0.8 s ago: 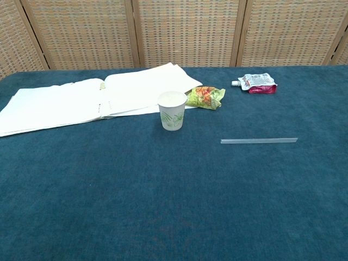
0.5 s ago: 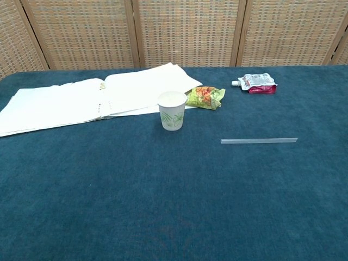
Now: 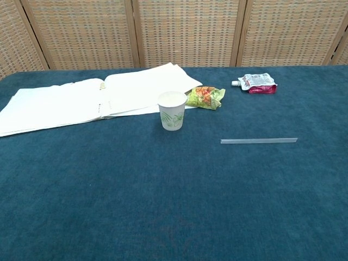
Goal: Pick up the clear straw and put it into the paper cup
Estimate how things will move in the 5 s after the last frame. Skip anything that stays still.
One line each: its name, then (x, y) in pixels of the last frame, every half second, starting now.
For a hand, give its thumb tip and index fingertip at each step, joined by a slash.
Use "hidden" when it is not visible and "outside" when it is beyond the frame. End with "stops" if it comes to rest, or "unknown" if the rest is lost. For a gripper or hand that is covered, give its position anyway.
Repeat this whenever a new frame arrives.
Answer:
clear straw: (259, 141) (259, 141) (259, 141) (259, 141) (259, 141) (259, 141) (259, 140) (256, 129) (241, 82) (219, 35) (199, 25)
robot hand: outside (336, 128)/(322, 91) (276, 132)/(273, 111) (255, 138)/(253, 124) (253, 142)/(253, 131) (251, 146)/(252, 137) (249, 144)/(250, 138) (246, 131)/(247, 126) (234, 79)/(235, 75) (215, 27)/(216, 24) (196, 15)/(198, 12)

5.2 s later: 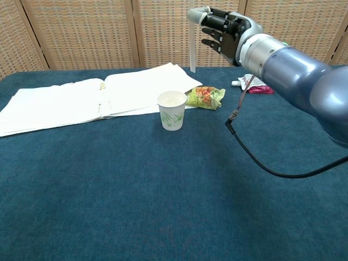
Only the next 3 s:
clear straw: (192, 26) (176, 41) (169, 50) (164, 69) (156, 95) stops
robot hand: (189, 15)/(190, 12) (173, 32)/(174, 30) (165, 42)/(167, 40) (165, 47)/(169, 43) (180, 50)/(185, 38) (256, 68)/(255, 46) (347, 98)/(345, 73)

